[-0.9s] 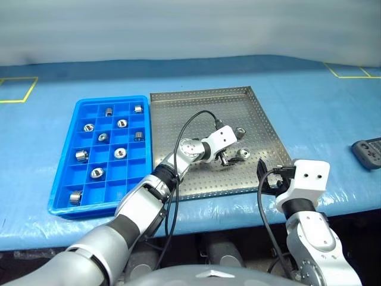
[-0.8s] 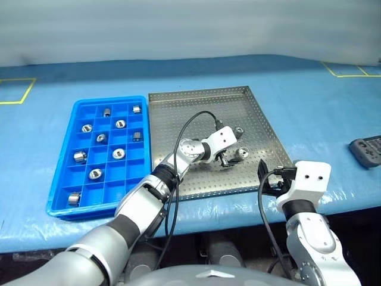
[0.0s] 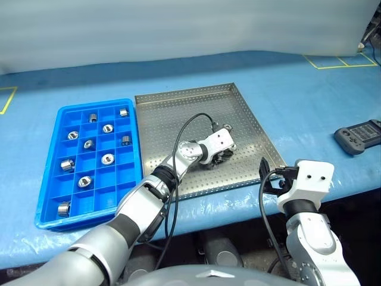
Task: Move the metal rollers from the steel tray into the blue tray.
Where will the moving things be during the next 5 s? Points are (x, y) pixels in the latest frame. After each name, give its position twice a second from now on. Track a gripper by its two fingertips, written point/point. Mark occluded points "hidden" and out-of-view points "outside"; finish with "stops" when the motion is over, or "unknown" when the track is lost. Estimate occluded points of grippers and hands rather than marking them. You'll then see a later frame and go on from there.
shiny metal roller: (231, 147) (240, 136) (208, 103) (173, 123) (154, 141) (155, 159) (159, 161) hidden hidden hidden hidden
shiny metal roller: (226, 129) hidden (244, 134) hidden (259, 140) (259, 140) (263, 141) hidden hidden hidden hidden
left gripper: (228, 142)/(233, 153) (237, 132)/(243, 142) (201, 101)/(213, 109) (167, 120)/(179, 128) (148, 137)/(159, 146) (149, 155)/(161, 165) (153, 129)/(180, 142) (181, 132)/(203, 150) (194, 135)/(214, 155) (196, 138)/(217, 157) (188, 133)/(210, 150)
right gripper: (263, 157)/(297, 160) (256, 152)/(291, 155) (217, 135)/(246, 128) (206, 139)/(234, 128) (199, 143)/(225, 131) (201, 146)/(226, 135) (206, 133)/(235, 127) (237, 125)/(265, 126) (253, 123)/(277, 129) (249, 124)/(271, 129) (235, 118)/(253, 121)

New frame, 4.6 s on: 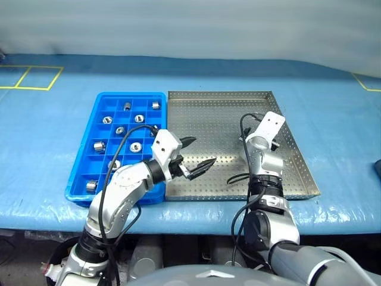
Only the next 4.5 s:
shiny metal roller: hidden hidden hidden hidden hidden hidden hidden hidden (168, 159) (154, 160)
shiny metal roller: hidden hidden (218, 110) (189, 126) (168, 148) (166, 161) (173, 170) (165, 176) (144, 182) (132, 187)
left gripper: (197, 138)/(217, 158) (186, 132)/(208, 148) (175, 125)/(199, 139) (145, 136)/(172, 149) (117, 152)/(146, 163) (118, 154)/(145, 166) (126, 148)/(153, 163) (140, 136)/(164, 153) (157, 124)/(178, 142) (164, 124)/(185, 141)
right gripper: (250, 127)/(270, 131) (232, 116)/(249, 119) (214, 105)/(227, 106) (183, 124)/(196, 120) (160, 148)/(172, 140) (159, 162)/(171, 153) (163, 167)/(178, 157) (175, 157)/(196, 142) (205, 151)/(231, 139) (220, 159)/(248, 150)

